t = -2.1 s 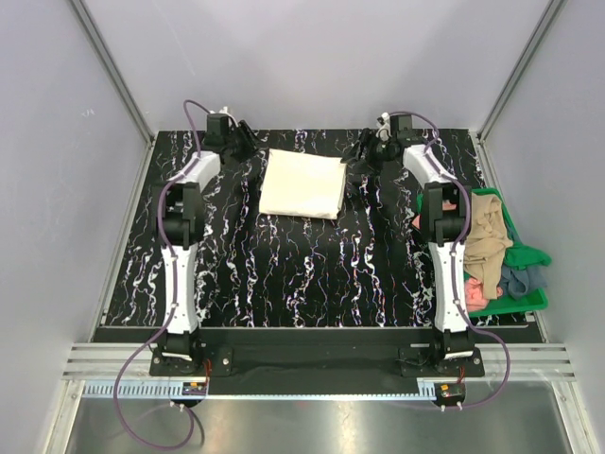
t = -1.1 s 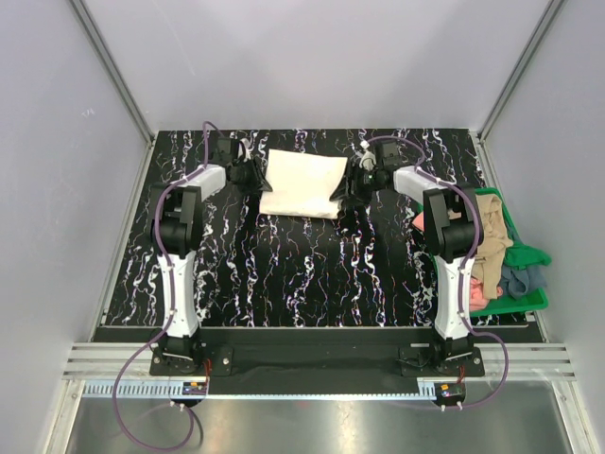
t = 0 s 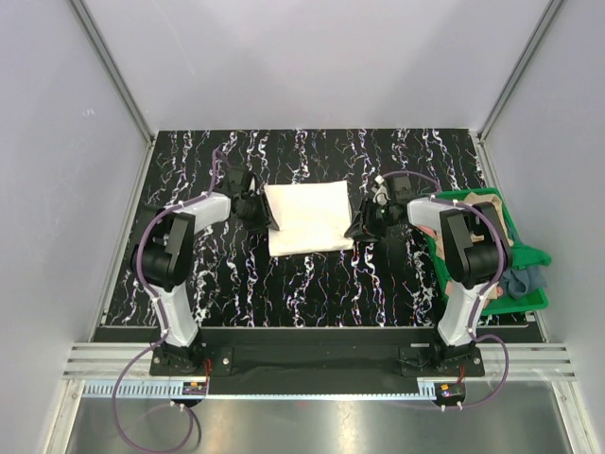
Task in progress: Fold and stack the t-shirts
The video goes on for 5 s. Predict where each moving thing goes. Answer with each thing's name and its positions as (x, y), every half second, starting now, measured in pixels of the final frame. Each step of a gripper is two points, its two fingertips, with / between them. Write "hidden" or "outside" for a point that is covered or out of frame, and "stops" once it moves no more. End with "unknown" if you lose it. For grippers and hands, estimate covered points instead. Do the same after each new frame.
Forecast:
robot's left gripper: (270, 231)/(278, 228) (275, 189)/(282, 186) (274, 183)/(281, 179) (269, 176)/(276, 172) (271, 240)/(280, 237) (269, 240)/(277, 237) (285, 219)/(294, 216) (300, 234)/(309, 232) (295, 229)/(306, 227) (260, 231)/(270, 227) (256, 226)/(269, 223)
robot's right gripper: (345, 235)/(353, 239) (343, 197)/(348, 200) (337, 188)/(339, 189) (342, 178)/(345, 180) (313, 232)/(313, 232) (320, 239)/(320, 239) (330, 242)/(330, 242) (338, 238)/(340, 239) (345, 212)/(355, 215) (338, 201)/(354, 205) (339, 209)/(352, 212)

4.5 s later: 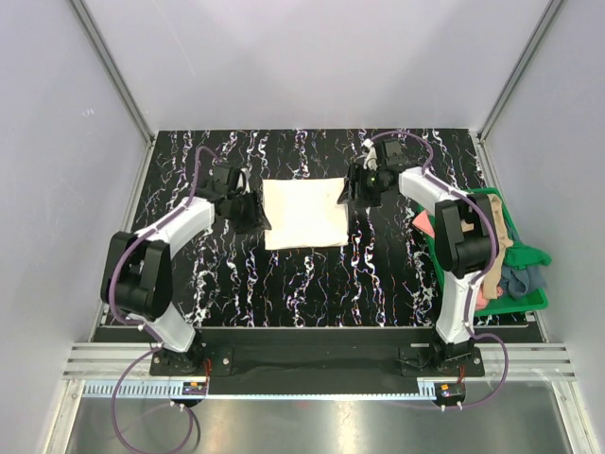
folded cream t-shirt: (305, 214) (305, 214) (305, 214) (305, 214) (305, 213) (304, 210) (255, 192) (214, 173) (198, 169) (196, 169) (194, 169)
robot's left gripper: (260, 230)/(271, 227) (256, 225)/(269, 222) (260, 217)/(272, 214) (250, 209)/(266, 206) (260, 223)/(272, 219) (268, 211)/(268, 211) (216, 183)/(216, 183) (178, 172)/(178, 172) (164, 171)/(164, 171) (157, 167)/(157, 167) (154, 172)/(160, 166)
robot's right gripper: (338, 202)/(354, 205) (339, 209)/(352, 212) (336, 207)/(350, 211) (333, 209)/(345, 212) (338, 194)/(355, 197) (340, 191)/(357, 196) (337, 196)/(354, 201) (329, 192)/(344, 197) stops

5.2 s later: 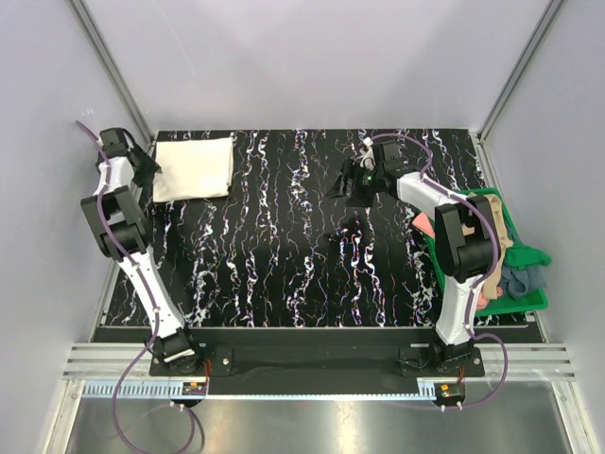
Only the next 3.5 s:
robot's left gripper: (151, 180)/(159, 172) (155, 180)/(155, 179) (182, 204)/(182, 204) (170, 194)/(170, 194) (166, 198)/(166, 198) (161, 195)/(161, 195) (204, 178)/(205, 178) (246, 204)/(270, 209)
robot's right gripper: (327, 196)/(345, 203) (335, 205)/(357, 215) (334, 204)/(356, 213) (332, 197)/(354, 206) (332, 195)/(353, 205) (332, 194)/(353, 204) (343, 200)/(367, 210) (358, 201)/(384, 209)

